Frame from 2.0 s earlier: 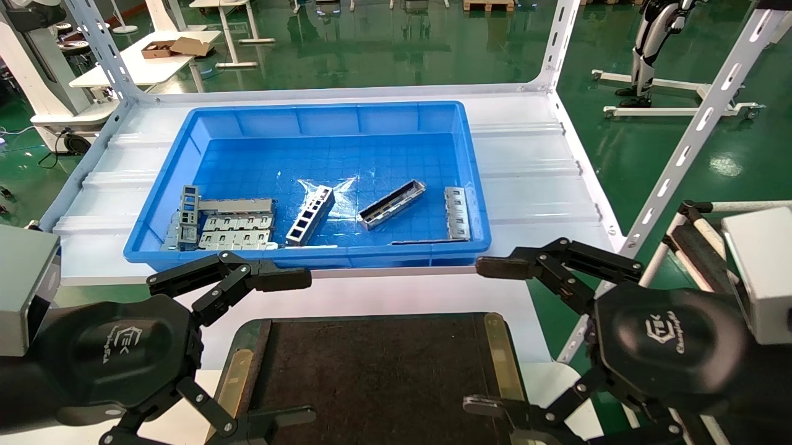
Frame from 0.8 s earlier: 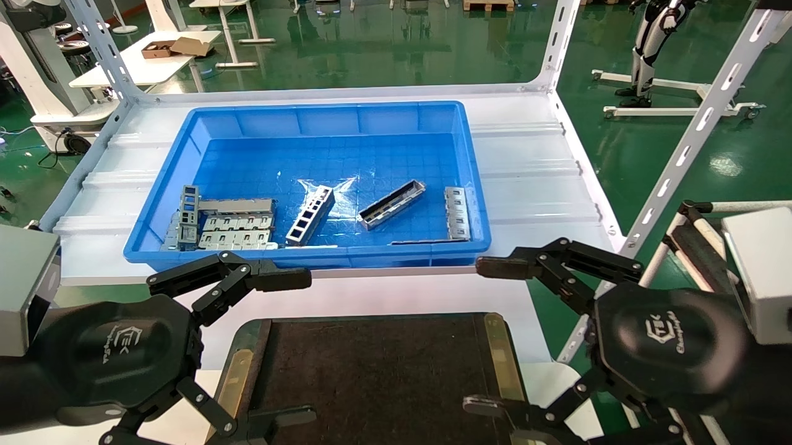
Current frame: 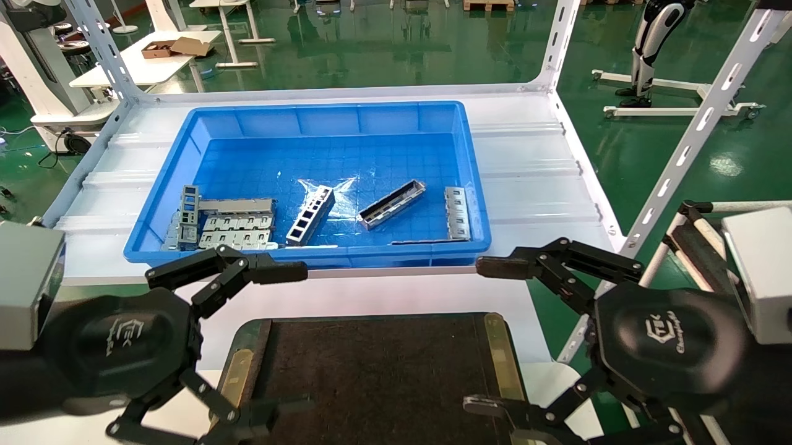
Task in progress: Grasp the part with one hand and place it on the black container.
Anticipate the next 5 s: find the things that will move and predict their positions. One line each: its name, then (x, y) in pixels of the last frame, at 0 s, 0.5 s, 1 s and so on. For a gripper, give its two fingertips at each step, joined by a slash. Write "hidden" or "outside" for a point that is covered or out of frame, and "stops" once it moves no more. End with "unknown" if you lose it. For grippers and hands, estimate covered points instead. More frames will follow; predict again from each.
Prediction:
metal channel bracket: (392, 204) (392, 204) (392, 204) (392, 204) (392, 204) (392, 204) (390, 203) (387, 201) (389, 180) (399, 164) (405, 209)
robot's left gripper: (276, 379)/(275, 270) (319, 292)/(303, 213) (382, 192)/(355, 142) (405, 172)/(373, 136) (401, 186)/(368, 156) (398, 196)/(366, 168) (396, 196)/(370, 174) (391, 191)/(377, 180) (390, 173)/(381, 167) (403, 144)/(394, 138) (412, 184)/(404, 175)
robot's right gripper: (492, 393)/(498, 286) (492, 393)/(498, 286) (492, 393)/(498, 286) (492, 393)/(498, 286) (492, 393)/(498, 286) (491, 392)/(497, 286) (484, 380)/(490, 293) (475, 355)/(479, 311) (473, 338)/(475, 326) stops

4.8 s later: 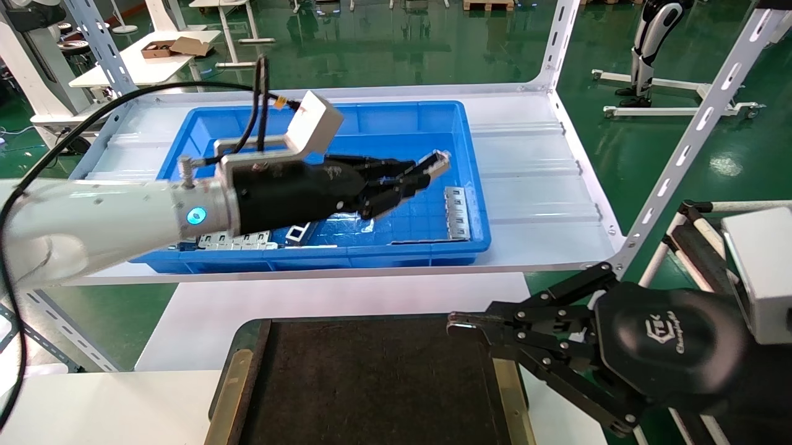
metal channel bracket: (408, 184) (401, 246) (393, 309) (387, 359) (383, 361) (379, 363) stops
robot's left gripper: (410, 160)/(402, 152) (415, 253)/(407, 243) (397, 348)/(389, 341) (387, 340)/(378, 339) (384, 339)/(375, 340) (375, 349)/(366, 349) (368, 356)/(359, 357) (370, 358)/(358, 360) (377, 354)/(354, 355) (377, 358)/(343, 353) (353, 368)/(317, 353)
robot's right gripper: (473, 335)/(474, 329) (473, 335)/(474, 329) (473, 335)/(474, 329) (473, 335)/(474, 329) (473, 335)/(474, 329) (473, 335)/(474, 329) (473, 335)/(474, 329) (473, 340)/(475, 324) (476, 359)/(481, 308) (486, 383)/(492, 291) (491, 392)/(498, 286)

